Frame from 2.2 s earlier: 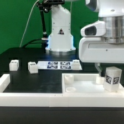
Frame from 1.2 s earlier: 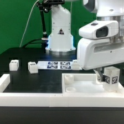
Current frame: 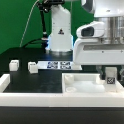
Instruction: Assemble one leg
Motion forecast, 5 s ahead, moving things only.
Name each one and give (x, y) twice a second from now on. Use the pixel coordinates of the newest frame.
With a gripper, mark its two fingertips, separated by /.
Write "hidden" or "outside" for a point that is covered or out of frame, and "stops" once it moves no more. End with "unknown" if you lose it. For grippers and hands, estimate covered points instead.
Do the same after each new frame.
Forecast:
gripper: (106, 79)/(117, 79) (103, 78)/(113, 80) (103, 77)/(110, 80) (100, 75)/(116, 82) (101, 77)/outside (102, 79)/(123, 76) (106, 79)/(118, 77) (106, 79)/(116, 78) (104, 78)/(114, 79) (105, 77)/(113, 80) (101, 77)/(122, 81)

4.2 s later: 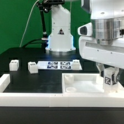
gripper: (105, 77)/(114, 80) (103, 77)/(116, 81) (101, 78)/outside (105, 79)/outside (104, 81)/(120, 76) (103, 82)/(115, 76) (105, 81)/(113, 77) (103, 80)/(114, 78) (101, 79)/(115, 79) (102, 78)/(115, 80) (104, 77)/(117, 81)

